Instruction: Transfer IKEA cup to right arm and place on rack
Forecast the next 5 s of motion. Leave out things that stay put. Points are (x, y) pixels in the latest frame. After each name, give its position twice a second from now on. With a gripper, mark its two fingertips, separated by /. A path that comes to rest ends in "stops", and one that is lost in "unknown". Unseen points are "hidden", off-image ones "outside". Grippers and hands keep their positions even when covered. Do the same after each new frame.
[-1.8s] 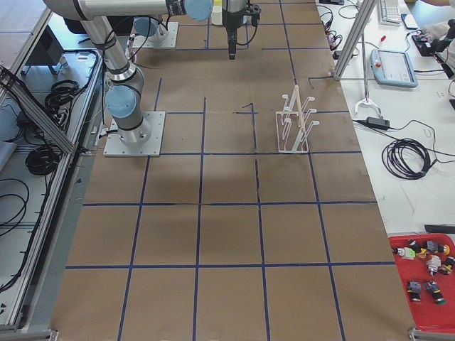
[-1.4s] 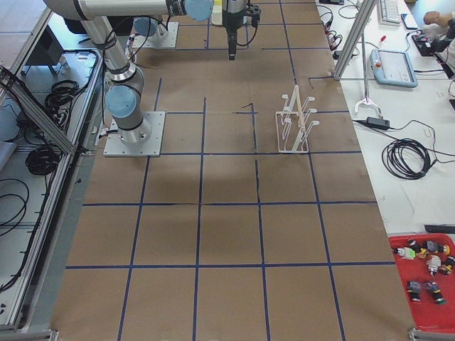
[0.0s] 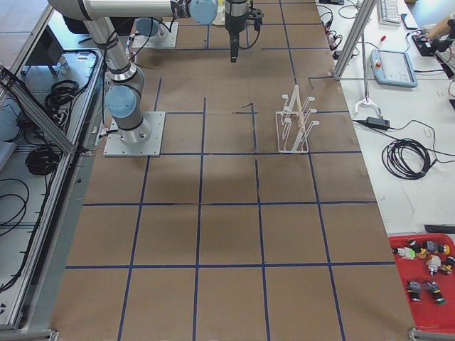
robot's left gripper: outside outside outside outside/(238, 5) (242, 6)/(242, 13) (243, 10)/(243, 18) (243, 11)/(243, 18) (244, 14)/(244, 15) (245, 7)/(245, 7) outside outside
robot's right gripper: (234, 48)/(233, 62) (234, 47)/(234, 61) (241, 44)/(241, 58) (251, 32)/(253, 50) (256, 21)/(259, 41) (265, 20)/(263, 41) (259, 22)/(254, 43) (249, 22)/(245, 42) stops

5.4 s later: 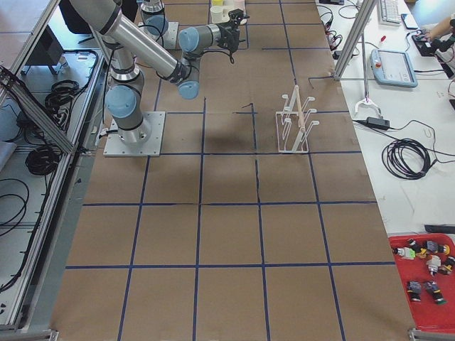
light blue cup: hidden (267, 4) (263, 7) (256, 12) (248, 17) stops
robot's left gripper: outside outside (257, 8)/(257, 8) (245, 17)/(245, 18) (241, 18)/(241, 18) stops
robot's right gripper: (249, 18)/(245, 38) (249, 18)/(245, 38) (250, 19)/(243, 37) (250, 22)/(241, 38) (251, 26)/(241, 42) (252, 23)/(241, 38) (254, 20)/(243, 35) (256, 18)/(244, 32) (256, 17)/(245, 31) stops

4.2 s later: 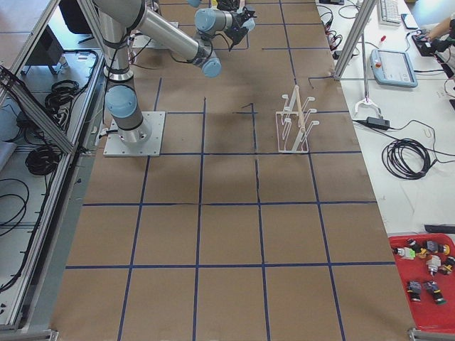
light blue cup: (247, 20) (246, 20) (246, 20) (246, 20) (254, 27) (268, 36) (288, 50) (309, 63) (320, 79) (317, 89) (313, 99)
robot's left gripper: (240, 19)/(240, 19) (240, 18)/(240, 18) (242, 17)/(240, 17) (248, 11)/(235, 13) (255, 0)/(244, 3) outside outside outside outside outside outside
robot's right gripper: (256, 17)/(245, 31) (255, 18)/(247, 29) (255, 18)/(247, 28) (255, 18)/(247, 28) (258, 21)/(250, 32) (276, 28)/(269, 42) (298, 39)/(295, 55) (315, 55)/(316, 70) (325, 71)/(328, 83) (326, 80)/(329, 92) (321, 85)/(323, 97)

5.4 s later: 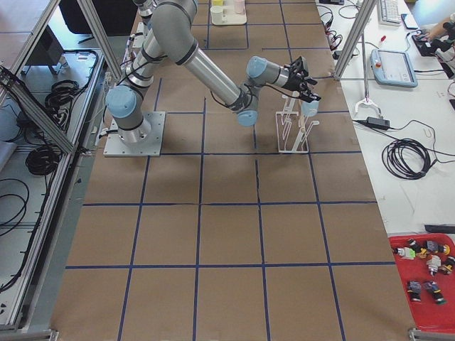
robot's left gripper: outside/(216, 1) outside/(215, 3) outside/(218, 7) (220, 8)/(219, 15) (218, 12)/(218, 18) (218, 16)/(218, 18) (221, 10)/(221, 10) outside outside outside outside
robot's right gripper: (318, 85)/(321, 98) (317, 81)/(321, 96) (316, 66)/(320, 81) (299, 38)/(302, 56) (278, 28)/(275, 49) (266, 22)/(261, 43) (262, 18)/(257, 38) (259, 18)/(254, 38) (258, 18)/(254, 38) (259, 18)/(254, 38) (259, 23)/(253, 42)

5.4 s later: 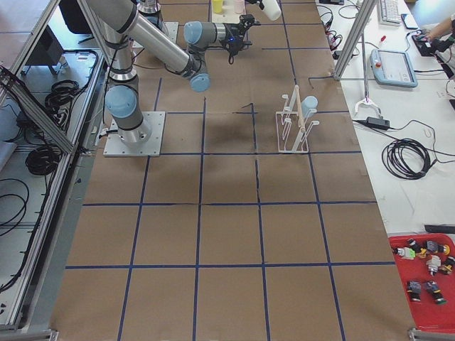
cream white cup: (271, 9) (266, 14) (262, 20) (261, 22) (261, 23) (261, 24) (262, 24) (262, 24) (262, 24) (261, 24) (267, 29)
robot's left gripper: (266, 9)/(265, 9) (256, 19)/(256, 19) (256, 21)/(255, 21) (255, 23)/(254, 23) (255, 23)/(254, 23) (255, 22)/(254, 23) (255, 22)/(254, 22) (255, 22)/(254, 22) (255, 22)/(254, 22) (257, 21)/(253, 22) (262, 13)/(248, 16)
robot's right gripper: (260, 25)/(252, 43) (261, 29)/(252, 45) (262, 27)/(251, 42) (266, 23)/(254, 38) (268, 21)/(257, 35) (269, 20)/(257, 34) (270, 21)/(258, 34) (270, 20)/(259, 34) stops

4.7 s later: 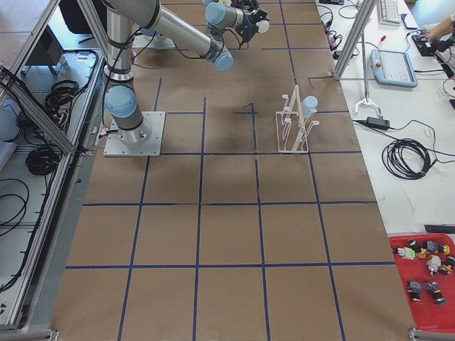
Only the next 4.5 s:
cream white cup: (261, 24) (269, 32) (277, 39) (289, 50) (307, 68) (326, 85) (331, 100) (325, 113) (318, 120) (311, 129)
robot's left gripper: (259, 19)/(251, 21) (264, 9)/(250, 12) outside outside outside outside outside outside stops
robot's right gripper: (268, 21)/(260, 31) (269, 21)/(261, 31) (279, 28)/(272, 40) (295, 44)/(291, 58) (314, 56)/(315, 71) (333, 78)/(337, 91) (338, 94)/(344, 106) (330, 105)/(334, 117) (322, 107)/(328, 121) (322, 105)/(327, 121)

